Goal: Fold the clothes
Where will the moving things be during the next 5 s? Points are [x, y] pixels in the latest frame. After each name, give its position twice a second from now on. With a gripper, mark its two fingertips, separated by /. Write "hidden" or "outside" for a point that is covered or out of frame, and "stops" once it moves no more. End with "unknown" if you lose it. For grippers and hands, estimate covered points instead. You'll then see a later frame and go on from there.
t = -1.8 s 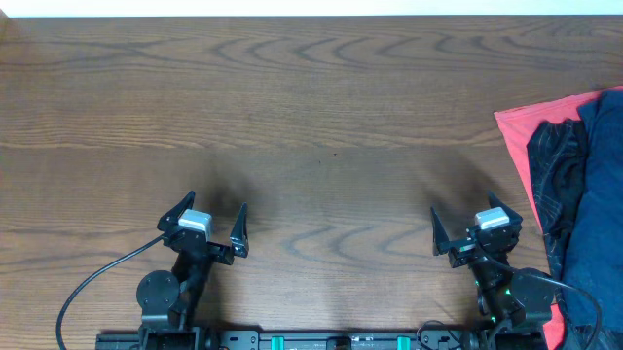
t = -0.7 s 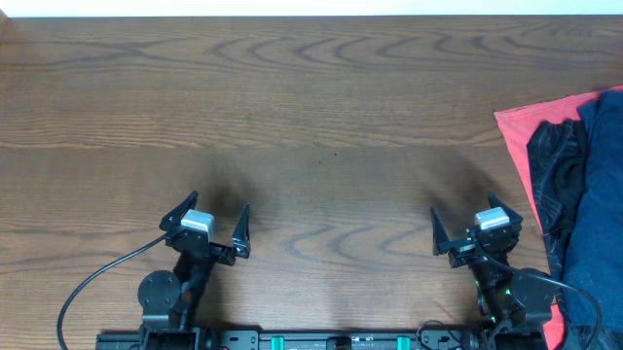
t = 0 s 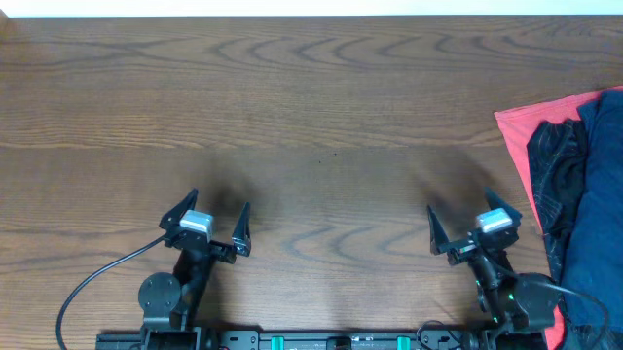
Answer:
navy blue shorts: [600, 209] [600, 209] [600, 209] [600, 209] [600, 209] [600, 210] [600, 212] [596, 202] [527, 173] [416, 138] [394, 135]
robot's left gripper: [198, 190]/[247, 203] [188, 182]/[238, 191] [180, 136]/[234, 136] [202, 150]/[249, 145] [203, 162]/[250, 155] [203, 162]/[250, 155] [203, 162]/[250, 155] [203, 166]/[250, 160] [171, 163]/[227, 160] [148, 175]/[209, 171] [171, 162]/[224, 158]
robot's right gripper: [429, 207]/[480, 188] [438, 181]/[489, 160] [415, 136]/[459, 128] [493, 87]/[543, 104] [600, 93]/outside [594, 133]/[621, 151] [614, 152]/outside outside [508, 48]/[508, 48] [298, 131]/[321, 122] [384, 98]/[401, 97]

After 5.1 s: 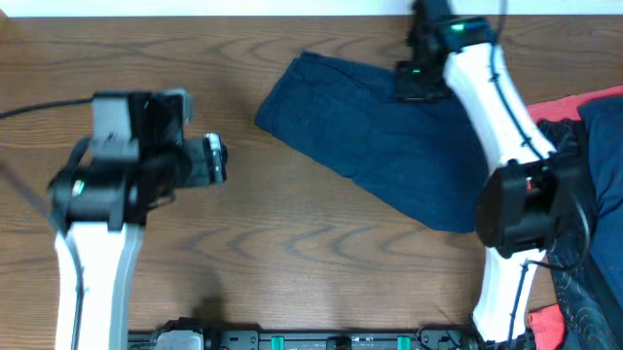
navy blue shorts: [394, 136] [378, 162] [362, 189] [361, 189] [331, 185] [334, 173] [336, 166] stops
robot's left gripper: [186, 155]/[226, 152] [204, 146]/[235, 143] [218, 137]/[245, 134] [280, 135]/[281, 135] [233, 169]/[234, 169] [211, 158]/[215, 157] [206, 113]/[238, 109] [223, 109]/[250, 108] [236, 120]/[237, 120] [222, 109]/[223, 109] [223, 125]/[224, 125]
robot's right gripper: [407, 100]/[410, 100] [359, 155]/[359, 155] [348, 194]/[348, 194] [381, 155]/[381, 155] [389, 197]/[389, 197] [432, 159]/[432, 159] [430, 133]/[440, 136] [421, 142]/[430, 145] [422, 142]/[430, 144] [439, 128]/[456, 134] [429, 130]/[451, 135]

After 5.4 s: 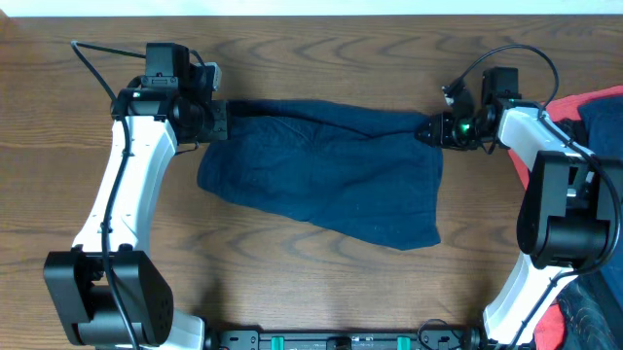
navy blue shorts: [330, 166] [330, 168] [341, 183] [352, 182] [354, 155] [356, 149] [356, 149] [353, 148] stops
robot's left gripper: [222, 126]/[223, 126] [215, 124]/[216, 124] [204, 170]/[206, 170] [204, 157]/[206, 157] [212, 94]/[213, 94] [215, 102]/[235, 100] [240, 113]/[255, 111] [245, 103]/[246, 103] [242, 102]/[243, 102] [242, 104]/[243, 103] [237, 107]/[238, 107]
robot's right gripper: [416, 135]/[428, 137] [422, 138]/[422, 138] [444, 156]/[444, 156] [458, 146]/[458, 146] [447, 105]/[447, 105] [450, 111]/[473, 118] [444, 114]/[464, 122] [451, 113]/[469, 120] [445, 102]/[465, 108] [435, 103]/[441, 105] [441, 103]/[441, 103]

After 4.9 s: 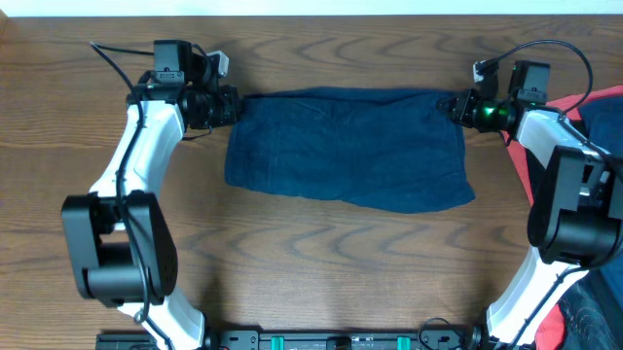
navy blue shorts: [351, 147] [349, 157] [348, 166] [342, 206] [341, 214] [346, 209] [355, 200] [355, 186] [350, 168] [346, 149] [345, 140]
robot's left gripper: [240, 109]/[241, 108] [231, 137]/[232, 137] [220, 208]/[221, 208] [203, 230]/[217, 227] [208, 175]/[213, 174] [227, 170]/[228, 170] [268, 161]/[271, 161] [285, 131]/[285, 131] [241, 57]/[242, 57] [229, 78]/[233, 77] [221, 120]/[238, 118]
robot's right gripper: [439, 104]/[439, 104] [445, 123]/[445, 123] [478, 196]/[478, 196] [482, 216]/[499, 222] [444, 143]/[447, 144] [385, 140]/[385, 140] [429, 110]/[429, 110] [431, 125]/[431, 125] [421, 147]/[421, 147] [409, 112]/[409, 112] [414, 89]/[420, 94]

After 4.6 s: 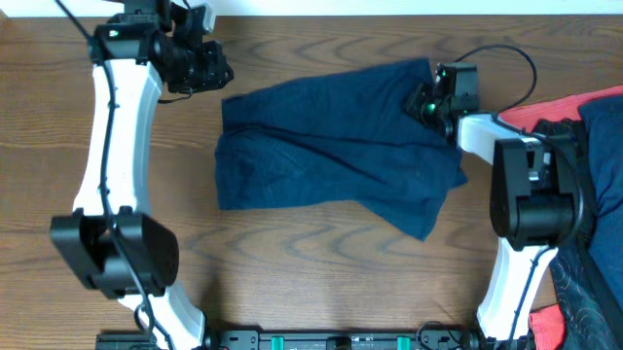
navy blue shorts: [345, 146] [346, 138] [346, 138] [346, 138] [344, 139] [343, 138] [344, 139] [354, 158] [354, 178] stops
robot's left gripper: [225, 77]/[231, 76] [220, 131]/[240, 128] [213, 142]/[236, 139] [237, 158]/[238, 158] [232, 146]/[233, 146] [232, 148]/[233, 148] [229, 186]/[230, 185] [225, 207]/[231, 205] [233, 187]/[246, 185] [256, 218]/[257, 218] [238, 206]/[259, 202]
robot's right gripper: [406, 100]/[406, 100] [423, 88]/[433, 94] [457, 83]/[477, 88] [464, 116]/[486, 122] [427, 207]/[449, 216] [416, 229]/[416, 229] [466, 185]/[466, 185] [485, 208]/[505, 217] [480, 167]/[496, 174] [452, 179]/[469, 185] [445, 181]/[468, 190]

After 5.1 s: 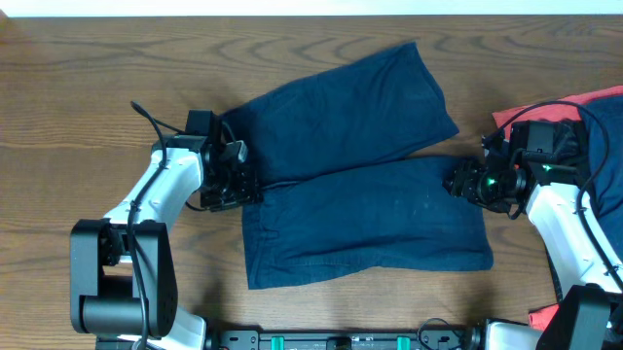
navy blue shorts: [354, 177] [356, 176] [356, 176] [349, 179] [331, 182] [314, 188] [308, 191] [309, 190] [323, 183] [337, 175] [340, 174]
robot's left gripper: [241, 203]/[262, 199] [255, 204]/[268, 201] [242, 191]/[259, 183] [266, 207]/[267, 207] [236, 200]/[237, 199] [206, 212]/[212, 209] [205, 199]/[224, 192] [191, 187]/[224, 176] [215, 214]/[249, 207] [237, 244]/[261, 241] [241, 269]/[241, 269]
robot's right gripper: [444, 182]/[468, 191] [444, 182]/[468, 191] [444, 181]/[468, 191] [446, 179]/[467, 188] [445, 198]/[457, 203] [456, 220]/[457, 221] [437, 153]/[442, 154] [396, 141]/[397, 142] [458, 122]/[463, 125] [463, 99]/[474, 105] [452, 145]/[465, 151]

